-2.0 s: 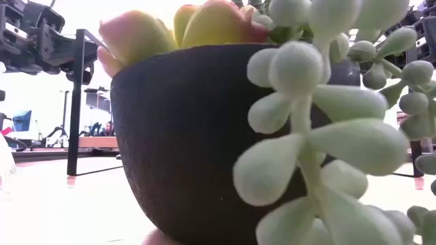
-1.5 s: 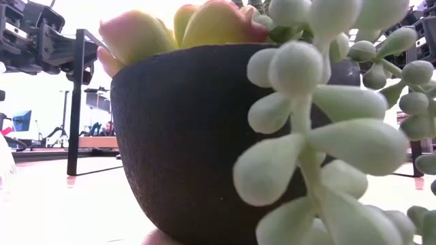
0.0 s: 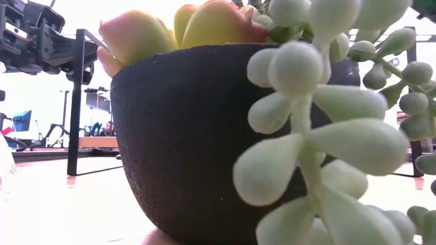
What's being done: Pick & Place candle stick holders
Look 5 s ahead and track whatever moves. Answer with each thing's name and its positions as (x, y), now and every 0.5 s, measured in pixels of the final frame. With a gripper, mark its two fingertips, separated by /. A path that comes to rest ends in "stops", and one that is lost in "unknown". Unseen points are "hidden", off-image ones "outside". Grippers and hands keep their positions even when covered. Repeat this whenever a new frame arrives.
robot's right gripper: outside outside (258, 62)/(258, 62) (239, 92)/(240, 92) (227, 100)/(231, 102) (236, 81)/(236, 81) (244, 7)/(244, 8) outside outside outside (228, 9)/(227, 10)

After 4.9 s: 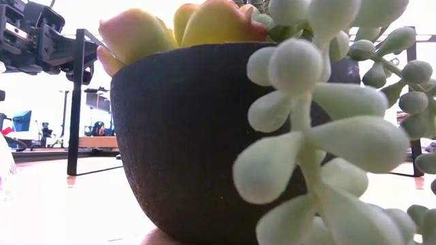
robot's right gripper: (229, 3)/(228, 4) (226, 26)/(226, 26) (230, 31)/(229, 32) (232, 34)/(231, 36) (240, 41)/(234, 52) (273, 56)/(267, 63) (300, 40)/(300, 41) (326, 54)/(328, 53) (331, 77)/(332, 76) (328, 85)/(328, 86) (332, 81)/(334, 82)

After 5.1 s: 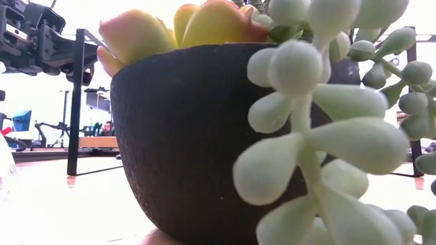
robot's right gripper: (333, 82)/(334, 82) (334, 87)/(335, 88) (339, 96)/(339, 97) (330, 81)/(330, 81) (306, 67)/(306, 67) (287, 54)/(287, 54) (288, 35)/(287, 35) (304, 36)/(304, 37) (318, 45)/(318, 45) (319, 54)/(318, 55) (315, 54)/(315, 54)

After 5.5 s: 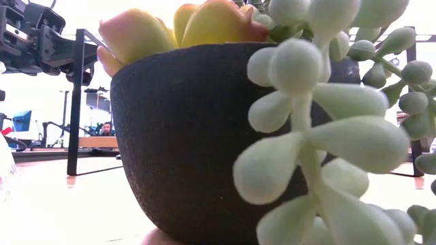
robot's right gripper: (312, 53)/(312, 53) (314, 49)/(311, 55) (319, 42)/(314, 53) (316, 30)/(311, 42) (317, 44)/(312, 54) (316, 39)/(312, 52) (320, 37)/(315, 50) (317, 28)/(313, 42) (317, 29)/(313, 42) (316, 38)/(316, 39) (315, 40)/(315, 40)

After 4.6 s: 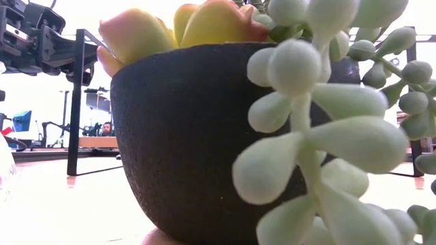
robot's right gripper: (317, 40)/(317, 40) (316, 41)/(316, 41) (311, 33)/(311, 33) (306, 47)/(306, 47) (307, 46)/(307, 46) (319, 51)/(319, 51) (320, 50)/(320, 50) (320, 43)/(316, 47) (318, 31)/(313, 40) (297, 11)/(295, 16) outside

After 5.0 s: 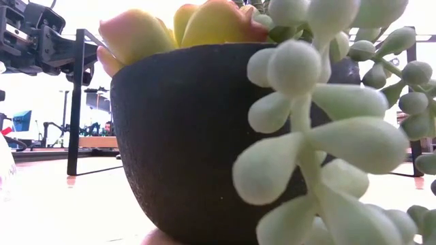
robot's left gripper: (101, 54)/(94, 50) (101, 54)/(94, 50) (101, 54)/(94, 50) (101, 54)/(94, 50) (101, 54)/(94, 50) (101, 54)/(94, 50) (101, 55)/(94, 50) (101, 54)/(95, 50) (108, 26)/(105, 22) outside (138, 9)/(139, 8)
robot's right gripper: outside outside (336, 18)/(336, 18) (365, 17)/(364, 17) (371, 8)/(371, 8) (371, 9)/(371, 9) (367, 14)/(367, 14) (364, 20)/(364, 20) stops

